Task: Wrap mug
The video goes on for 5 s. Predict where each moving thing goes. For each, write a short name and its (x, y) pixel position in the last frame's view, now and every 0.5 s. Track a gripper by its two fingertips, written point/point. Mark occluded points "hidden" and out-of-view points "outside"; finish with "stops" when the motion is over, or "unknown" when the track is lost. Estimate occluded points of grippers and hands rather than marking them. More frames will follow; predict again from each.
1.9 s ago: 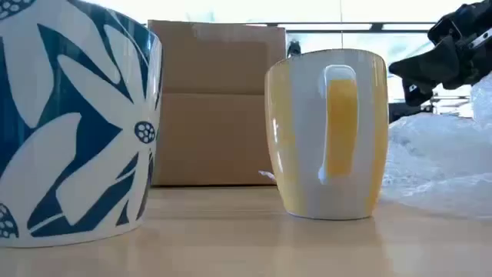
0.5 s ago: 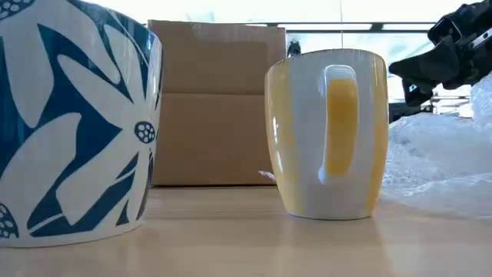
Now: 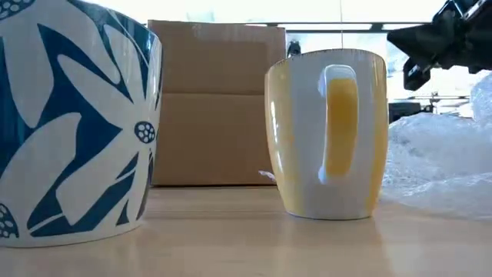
bubble wrap sheet: (457, 138) (457, 138) (457, 138) (458, 138) (459, 137) (457, 130) (457, 116) (443, 52) (348, 41) (303, 45) (289, 52)
bubble wrap pile: (419, 168) (419, 168) (419, 168) (419, 168) (419, 168) (419, 168) (418, 168) (414, 170) (409, 173) stops
left gripper: outside outside (158, 25)/(154, 28) (192, 10)/(189, 13) (200, 16)/(196, 22) (202, 10)/(198, 17) (203, 10)/(199, 17) (203, 11)/(199, 18) (175, 7)/(171, 11) (210, 5)/(204, 11) (253, 8)/(246, 16)
right gripper: (387, 34)/(387, 38) (382, 23)/(383, 28) (391, 35)/(412, 50) (422, 26)/(447, 41) (421, 15)/(422, 61) (421, 2)/(420, 44) (410, 12)/(415, 48) (395, 12)/(400, 18) outside outside outside

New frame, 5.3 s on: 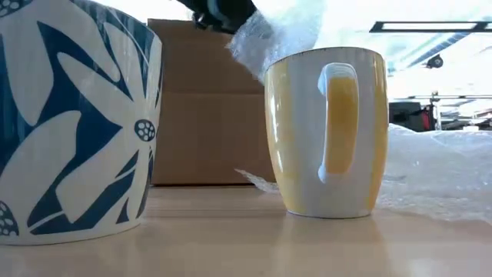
bubble wrap sheet: (296, 54) (281, 71) (265, 88) (261, 104) (265, 104) (265, 106) (265, 106) (292, 100) (313, 96) (317, 100) (319, 108)
bubble wrap pile: (407, 173) (407, 173) (407, 173) (407, 173) (448, 173) (457, 165) stops
left gripper: (269, 15)/(263, 22) (218, 16)/(213, 21) (166, 17)/(163, 20) (131, 31)/(127, 34) (123, 35)/(119, 38) (123, 35)/(119, 38) (124, 35)/(120, 38) outside outside outside outside
right gripper: outside outside outside (371, 62)/(384, 63) (440, 140)/(462, 137) (384, 53)/(396, 56) (345, 51)/(381, 72) (370, 30)/(390, 40) (391, 12)/(397, 15) outside (396, 48)/(406, 53)

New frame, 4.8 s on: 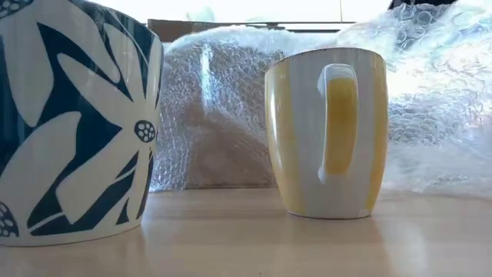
yellow and white striped mug: (327, 133) (327, 133) (327, 133) (335, 122) (377, 65) (407, 29) (430, 6) hidden (356, 40) (317, 50) (348, 63)
bubble wrap sheet: (319, 106) (319, 109) (317, 110) (311, 113) (308, 101) (305, 96) (300, 96) (258, 100) (269, 112) stops
left gripper: outside outside outside outside outside outside outside outside (31, 173)/(25, 177) (65, 171)/(60, 175) (82, 171)/(76, 175)
right gripper: (400, 37)/(411, 42) (389, 50)/(398, 53) (363, 23)/(375, 25) (317, 71)/(332, 68) outside outside outside outside outside outside outside

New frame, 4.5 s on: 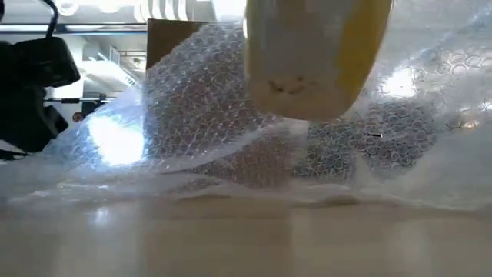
yellow and white striped mug: (317, 50) (348, 63) (378, 77) (365, 77) hidden hidden (409, 9) hidden (320, 33) (317, 132) (325, 152)
bubble wrap sheet: (269, 114) (271, 114) (273, 114) (277, 114) (284, 112) (287, 113) (288, 128) (266, 167) (254, 191) stops
left gripper: (65, 171)/(60, 175) (82, 171)/(76, 175) (98, 171)/(92, 175) (125, 183)/(117, 190) (131, 184)/(123, 190) (129, 182)/(122, 189) (129, 182)/(120, 189) (122, 163)/(103, 173) (103, 108)/(80, 126) (85, 130)/(80, 133) (79, 150)/(72, 153)
right gripper: outside outside outside outside outside outside outside outside outside (313, 121)/(319, 116) (325, 107)/(329, 105)

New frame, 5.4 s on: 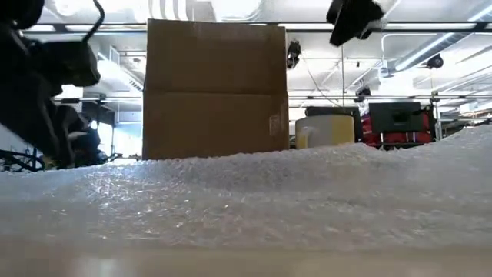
bubble wrap sheet: (254, 194) (250, 168) (247, 142) (247, 140) (248, 144) (250, 148) (250, 173) (250, 173) (262, 160) (274, 147) (277, 146)
left gripper: (75, 164)/(65, 168) (85, 123)/(77, 127) (96, 83)/(89, 87) (88, 90)/(77, 93) (77, 108)/(60, 112) (65, 127)/(42, 131) (104, 163)/(77, 169) (114, 163)/(94, 171) (100, 105)/(75, 117) (86, 47)/(56, 64) outside
right gripper: (334, 45)/(341, 43) (322, 61)/(327, 61) (310, 77)/(314, 79) (308, 78)/(314, 80) (309, 76)/(317, 77) (311, 73)/(320, 74) (303, 31)/(309, 32) (261, 185)/(269, 189) (268, 157)/(276, 160) (275, 129)/(284, 132) (270, 128)/(278, 131)

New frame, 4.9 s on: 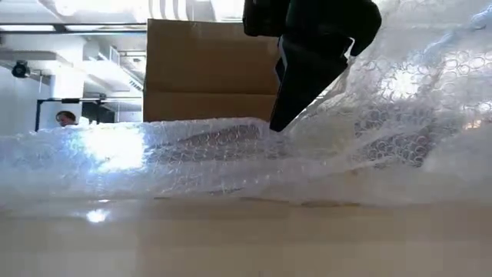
bubble wrap sheet: (277, 146) (277, 146) (277, 150) (277, 153) (270, 147) (270, 148) (273, 151) (275, 151) (279, 152) (269, 148) (259, 145)
left gripper: outside outside (45, 76)/(38, 81) (28, 78)/(16, 119) (56, 79)/(47, 105) (94, 111)/(89, 116) (100, 124)/(89, 130) (111, 117)/(98, 130) (137, 117)/(133, 137) (121, 99)/(115, 112) (105, 81)/(96, 87)
right gripper: (271, 129)/(279, 132) (267, 126)/(275, 130) (270, 135)/(278, 138) (273, 136)/(282, 140) (275, 137)/(284, 141) (270, 134)/(279, 138) (273, 140)/(283, 145) (279, 149)/(289, 153) (276, 145)/(285, 150) (273, 135)/(281, 140) (270, 125)/(278, 130)

